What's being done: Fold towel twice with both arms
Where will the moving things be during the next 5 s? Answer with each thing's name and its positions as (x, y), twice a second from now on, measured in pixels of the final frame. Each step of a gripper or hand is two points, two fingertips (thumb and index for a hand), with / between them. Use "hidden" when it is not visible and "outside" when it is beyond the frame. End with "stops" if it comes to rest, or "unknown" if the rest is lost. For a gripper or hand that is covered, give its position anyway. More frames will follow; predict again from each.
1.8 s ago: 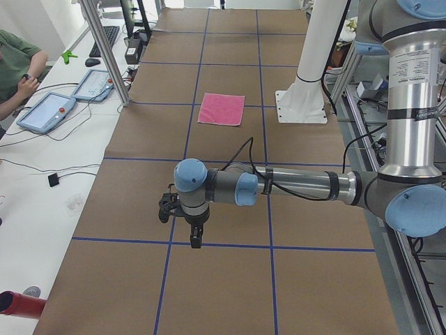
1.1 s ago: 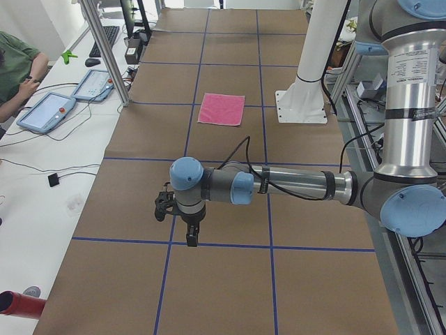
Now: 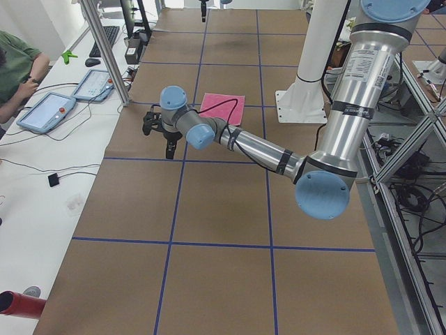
robot's left gripper: (173, 156)/(176, 137) (194, 133)/(193, 116) (223, 122)/(220, 106) (236, 122)/(233, 108) (235, 124)/(232, 110) (235, 125)/(232, 112) (235, 125)/(232, 114) (235, 126)/(233, 116) stops
robot's right gripper: (205, 22)/(204, 17) (206, 35)/(205, 31) (206, 46)/(209, 44) (212, 58)/(215, 56) (216, 62)/(220, 60) stops

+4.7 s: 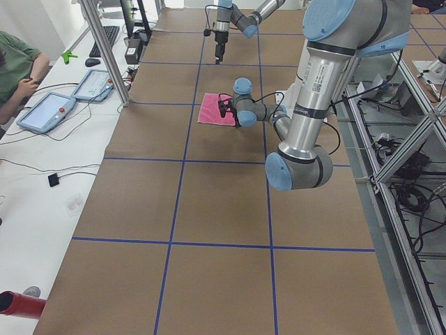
robot's left gripper: (237, 125)/(235, 116) (238, 126)/(236, 118) (239, 121)/(238, 120) (239, 118)/(239, 118) (239, 116)/(239, 116) (239, 116)/(239, 116) (240, 116)/(239, 116) (239, 116)/(239, 116) (239, 116)/(239, 116) (239, 116)/(239, 116) (239, 111)/(239, 111)
robot's right gripper: (218, 63)/(221, 61) (218, 63)/(221, 61) (218, 63)/(221, 61) (219, 65)/(222, 62) (225, 78)/(229, 74) (233, 87)/(237, 83) (239, 94)/(242, 89) (239, 98)/(242, 93) (240, 97)/(242, 94) (241, 96)/(241, 96) (238, 89)/(238, 89)

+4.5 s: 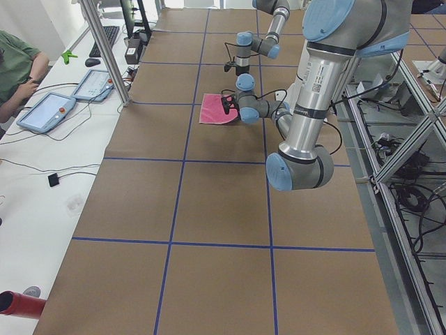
pink and grey towel: (222, 108) (220, 107) (217, 106) (215, 107) (212, 107) stops
hand on the left: (32, 81)/(38, 85) (32, 82)/(38, 86) (32, 82)/(38, 86) (32, 82)/(38, 85) (31, 82)/(37, 86) (31, 86)/(36, 90) (30, 91)/(34, 94) (29, 94)/(33, 97) stops
robot's left gripper: (239, 116)/(239, 116) (239, 111)/(239, 111) (226, 106)/(225, 106) (216, 110)/(216, 109) (214, 114)/(214, 114) (213, 115)/(213, 115) (210, 115)/(210, 115) (208, 116)/(208, 116) (207, 116)/(207, 116) (207, 116)/(207, 115) (209, 119)/(205, 108)
robot's right gripper: (241, 96)/(241, 96) (237, 88)/(237, 88) (231, 85)/(231, 85) (223, 85)/(223, 85) (214, 87)/(214, 87) (210, 88)/(210, 88) (209, 89)/(209, 89) (208, 88)/(208, 88) (207, 89)/(207, 89) (206, 90)/(208, 89) (203, 88)/(208, 85)

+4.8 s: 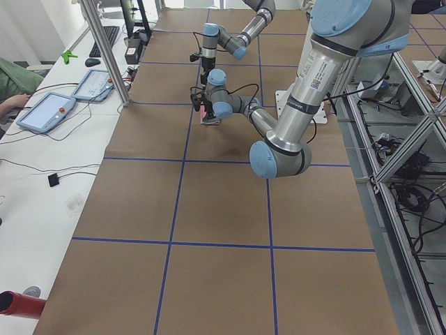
robot's left gripper: (209, 118)/(206, 111) (209, 119)/(204, 105) (213, 113)/(206, 100) (214, 111)/(207, 98) (211, 110)/(205, 97) (206, 108)/(199, 96) (196, 106)/(190, 93) (189, 103)/(182, 90) (179, 100)/(172, 86) (175, 108)/(168, 93) (175, 111)/(168, 96)
robot's right gripper: (205, 90)/(208, 87) (200, 86)/(207, 82) (195, 76)/(202, 72) (193, 67)/(199, 64) (192, 66)/(198, 62) (192, 65)/(198, 62) (192, 65)/(198, 62) (194, 65)/(200, 62) (199, 73)/(206, 69) (202, 84)/(211, 79) (205, 92)/(216, 87)

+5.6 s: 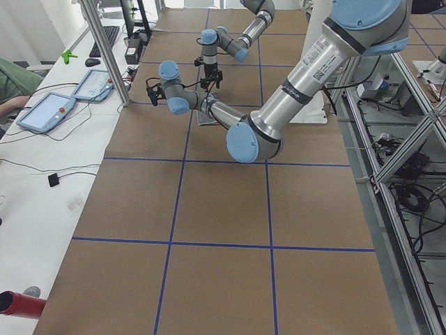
pink and grey towel: (208, 110) (208, 110) (208, 110) (211, 111) (219, 112) (228, 113) (236, 115) (241, 119) stops
robot's left gripper: (175, 112)/(168, 97) (174, 112)/(168, 97) (175, 113)/(168, 98) (175, 113)/(168, 98) (174, 114)/(168, 99) (173, 115)/(166, 100) (172, 119)/(166, 104) (172, 123)/(167, 108) (172, 127)/(168, 112) (184, 132)/(178, 116) (217, 126)/(209, 110)
robot's right gripper: (207, 93)/(218, 87) (209, 94)/(218, 90) (212, 95)/(215, 93) (214, 93)/(214, 93) (220, 90)/(220, 90) (240, 98)/(241, 98) (253, 108)/(254, 108) (252, 116)/(253, 115) (241, 105)/(249, 102) (217, 78)/(226, 75) (205, 65)/(212, 62)

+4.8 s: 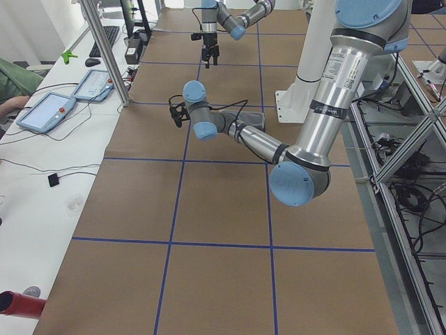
hand on the left: (28, 96)/(31, 98) (28, 96)/(31, 98) (28, 96)/(31, 98) (28, 96)/(31, 98) (28, 96)/(31, 98) (29, 94)/(32, 97) (28, 92)/(32, 95) (24, 88)/(29, 92) (20, 84)/(26, 89) stops
hand on the right: outside outside outside outside outside outside (7, 55)/(3, 60) (12, 72)/(10, 78) (16, 90)/(17, 96) (18, 99)/(20, 106) (19, 99)/(21, 106)
robot's left gripper: (201, 129)/(194, 113) (238, 123)/(230, 108) (258, 129)/(251, 115) (263, 129)/(257, 115) (264, 129)/(259, 118) (263, 128)/(259, 117) (263, 128)/(259, 118) (262, 127)/(259, 119) (261, 124)/(260, 121) (261, 114)/(261, 114) (249, 102)/(249, 102)

